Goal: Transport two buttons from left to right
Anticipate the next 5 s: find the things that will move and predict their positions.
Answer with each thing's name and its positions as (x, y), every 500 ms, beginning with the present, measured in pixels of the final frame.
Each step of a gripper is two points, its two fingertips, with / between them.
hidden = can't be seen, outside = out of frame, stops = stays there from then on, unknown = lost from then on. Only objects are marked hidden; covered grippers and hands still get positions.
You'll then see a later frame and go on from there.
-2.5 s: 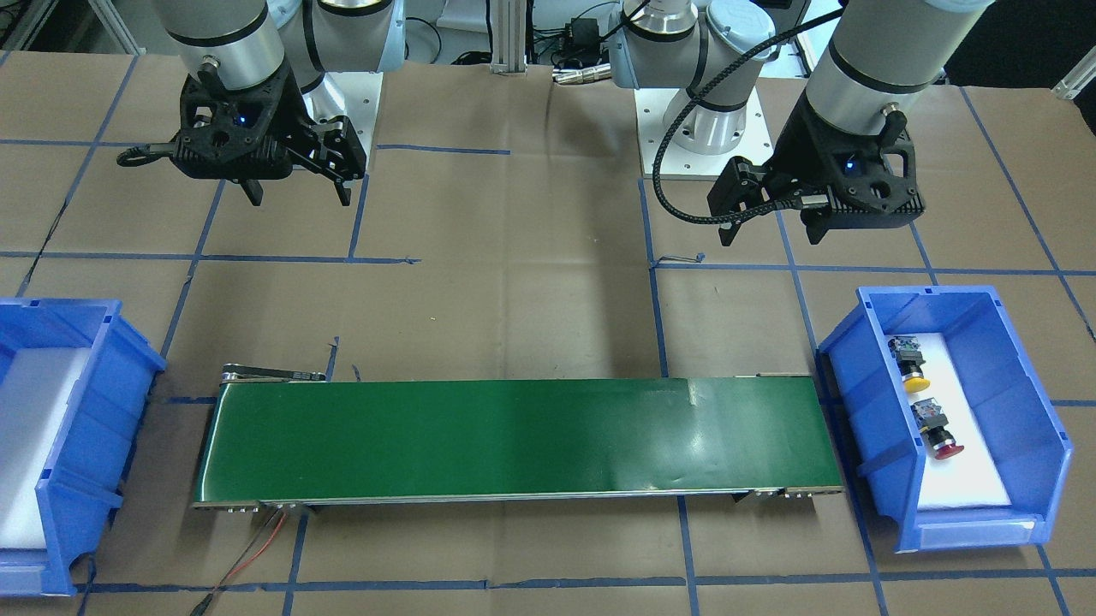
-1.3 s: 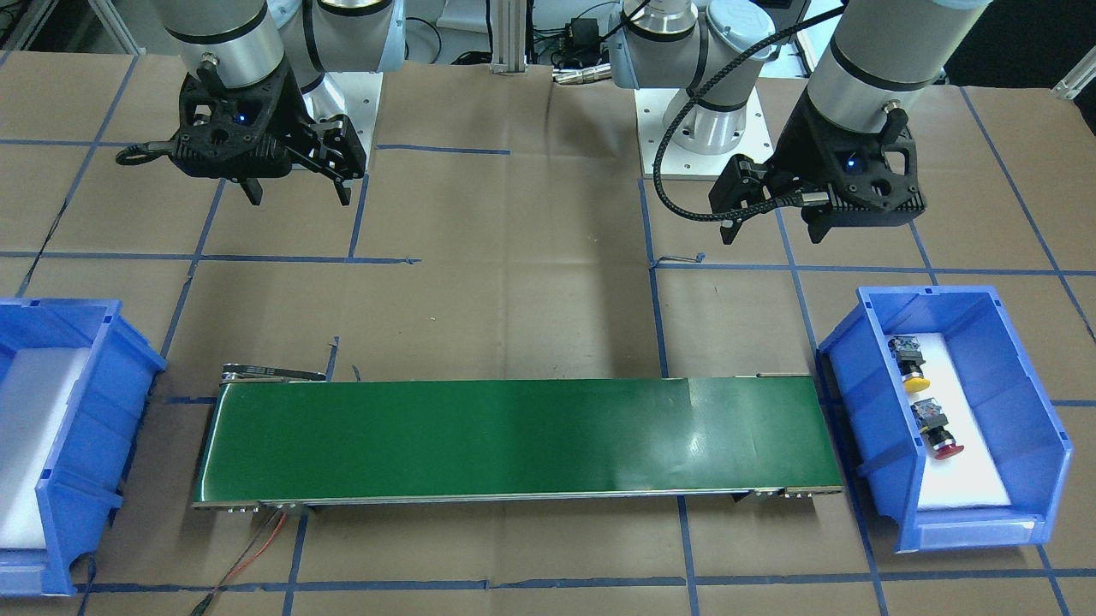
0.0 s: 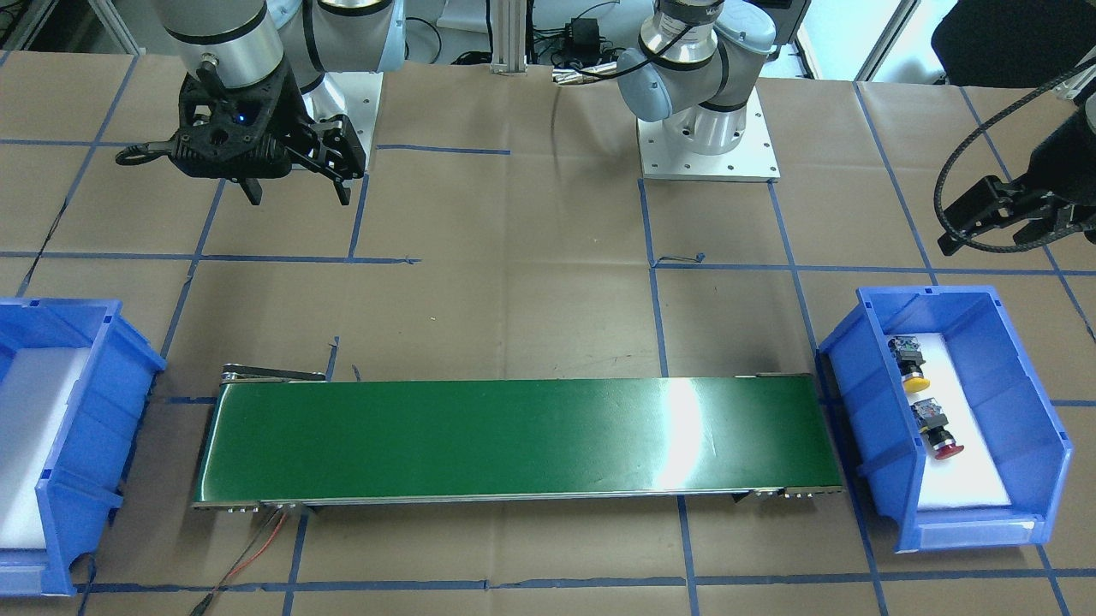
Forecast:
yellow push button: (909, 363) (909, 363) (909, 363) (909, 363) (909, 363) (909, 363) (915, 361) (961, 347) (959, 349) (900, 371) (841, 393)
robot's left gripper: (1020, 251)/(952, 254) (1027, 276)/(963, 275) (989, 324)/(929, 324) (960, 349)/(902, 347) (934, 359)/(879, 358) (929, 361)/(877, 360) (919, 365)/(894, 365) (961, 364)/(935, 365) (1007, 332)/(977, 333) (965, 349)/(933, 352) (848, 379)/(818, 384)

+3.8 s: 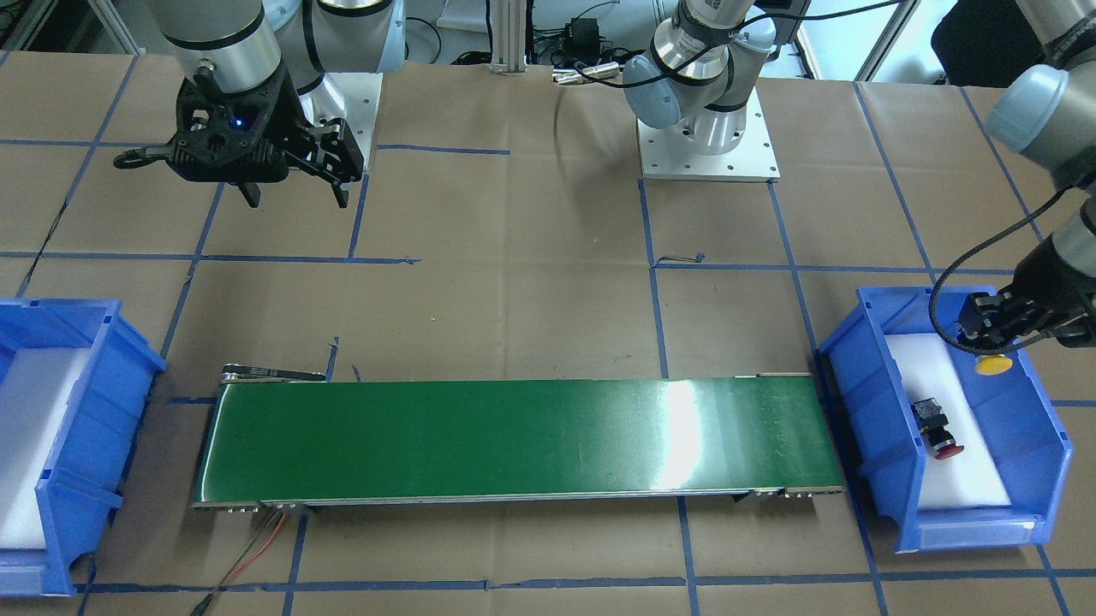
yellow push button: (986, 339) (927, 361) (868, 383) (809, 406) (789, 414) (772, 421) (754, 428) (734, 429) (714, 429) (695, 429) (679, 429)
robot's left gripper: (990, 345)/(961, 346) (1002, 336)/(971, 337) (900, 364)/(869, 368) (808, 403)/(778, 407) (782, 415)/(754, 419) (783, 422)/(749, 426) (832, 421)/(764, 430) (877, 397)/(800, 401) (942, 392)/(866, 399) (1030, 379)/(959, 383) (1032, 381)/(967, 384)

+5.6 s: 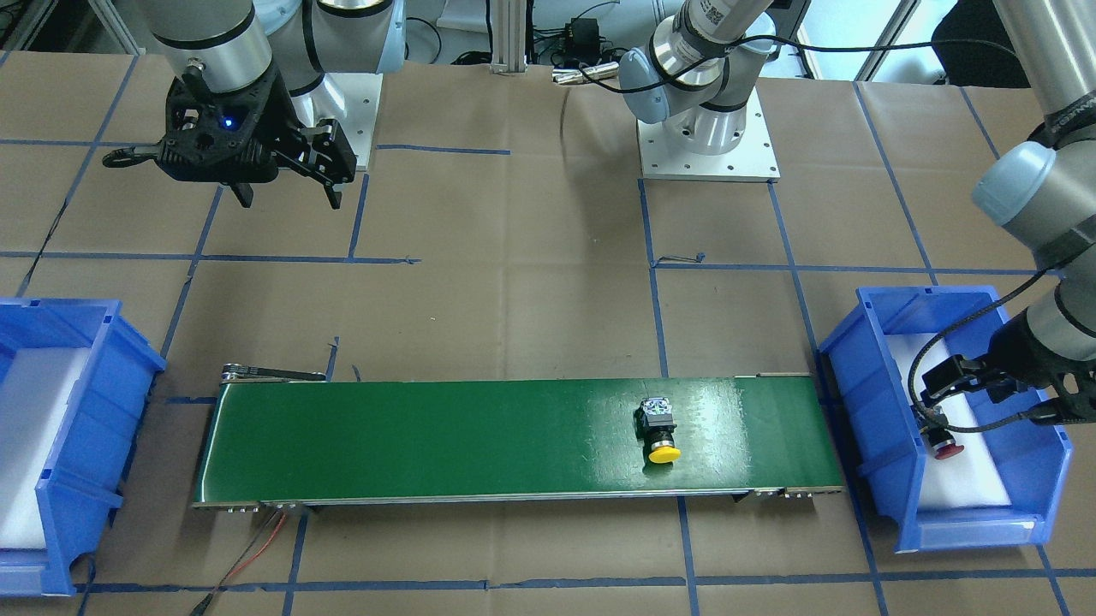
yellow push button: (659, 429) (642, 430) (624, 431) (606, 431) (593, 431) (578, 432) (559, 432) (541, 433) (526, 433) (513, 433) (493, 433)
red push button: (935, 428) (937, 428) (938, 428) (940, 428) (959, 423) (956, 416) (930, 406) (904, 396) (867, 394) (828, 396) (807, 407)
robot's left gripper: (986, 397)/(925, 401) (965, 410)/(906, 414) (956, 419)/(901, 423) (949, 427)/(911, 429) (963, 427)/(938, 429) (1006, 398)/(979, 400) (1016, 375)/(986, 376) (929, 387)/(897, 386) (855, 392)/(823, 390) (826, 393)/(796, 390) (801, 403)/(774, 399)

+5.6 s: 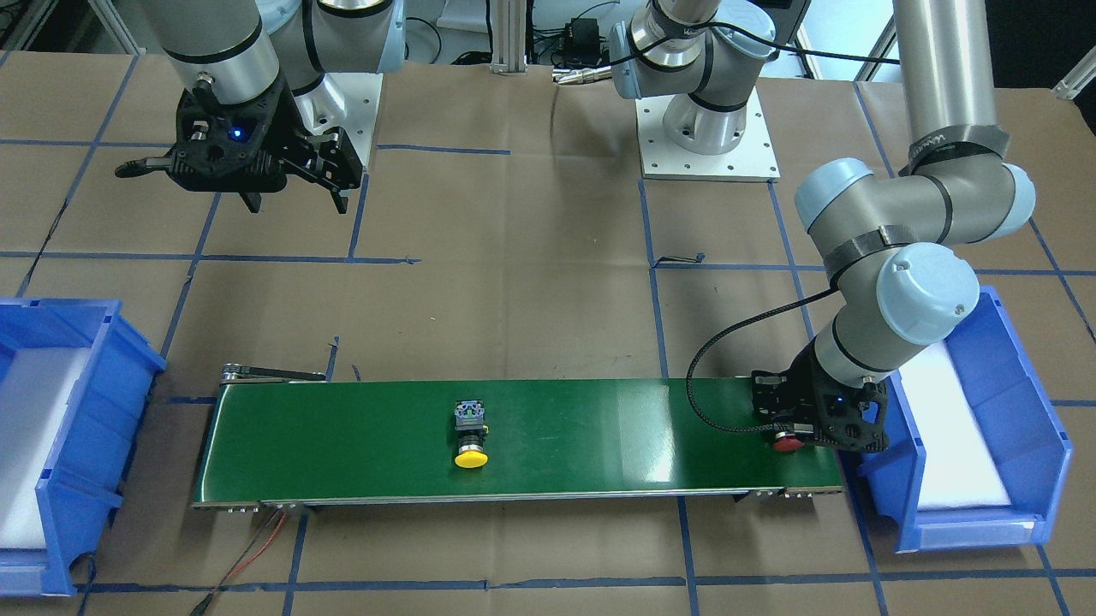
yellow push button: (469, 433) (450, 434) (431, 435) (412, 435) (394, 435) (377, 435) (362, 436) (337, 432) (202, 406) (38, 375) hidden
red push button: (783, 421) (784, 425) (778, 428) (758, 428) (741, 428) (725, 428) (710, 428) (692, 429) (673, 429) (655, 429) (638, 429)
robot's left gripper: (791, 419)/(764, 415) (795, 424)/(768, 420) (820, 425)/(766, 417) (855, 409)/(783, 399) (838, 355)/(762, 353) (813, 297)/(737, 298) (808, 284)/(731, 287) stops
robot's right gripper: (343, 208)/(264, 207) (347, 235)/(269, 235) (342, 312)/(259, 312) (347, 393)/(263, 395) (384, 411)/(306, 416) (400, 423)/(329, 427) (401, 434)/(333, 438) (368, 432)/(335, 434) (270, 405)/(235, 405) (70, 371)/(30, 375) (19, 368)/outside

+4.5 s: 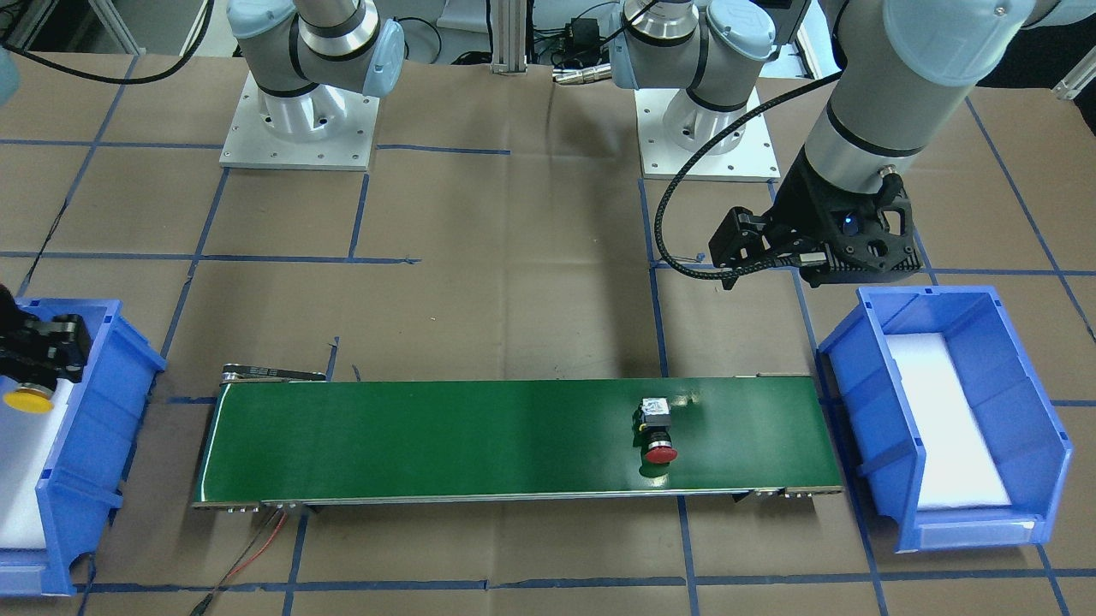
yellow push button: (38, 375) hidden hidden (51, 378) (56, 378) stops
red push button: (656, 429) (639, 429) (621, 429) (603, 430) (587, 430) (571, 431) (555, 433) (536, 433) (517, 433) (497, 433) (477, 433)
robot's right gripper: (79, 373)/(38, 376) (18, 366)/outside (48, 378)/(15, 384) (86, 378)/(57, 385) (91, 377)/(47, 386) (52, 375)/outside outside (83, 310)/outside (245, 283)/(148, 275) (319, 270)/(233, 260) (345, 297)/(266, 292)

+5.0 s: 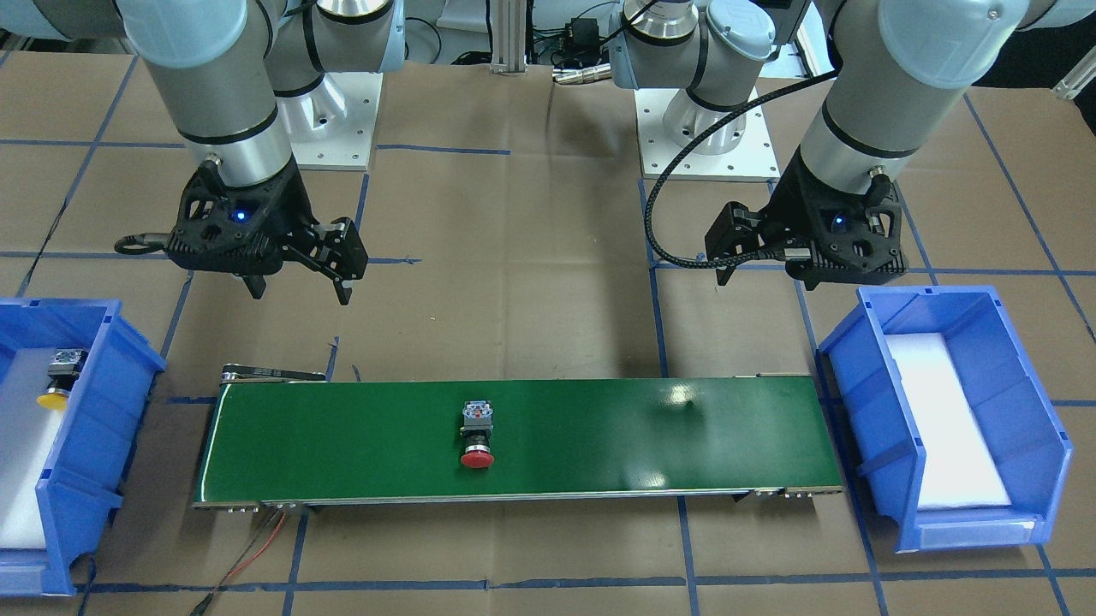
red push button: (476, 433) (462, 434) (441, 435) (420, 435) (401, 436) (387, 437) (374, 437) (361, 438) hidden hidden hidden
robot's right gripper: (344, 301)/(266, 295) (336, 333)/(260, 326) (348, 363)/(274, 358) (352, 397)/(278, 392) (367, 415)/(294, 410) (390, 417)/(319, 413) (399, 425)/(330, 421) (394, 432)/(333, 429) (341, 428)/(311, 427) (166, 398)/(127, 398) outside

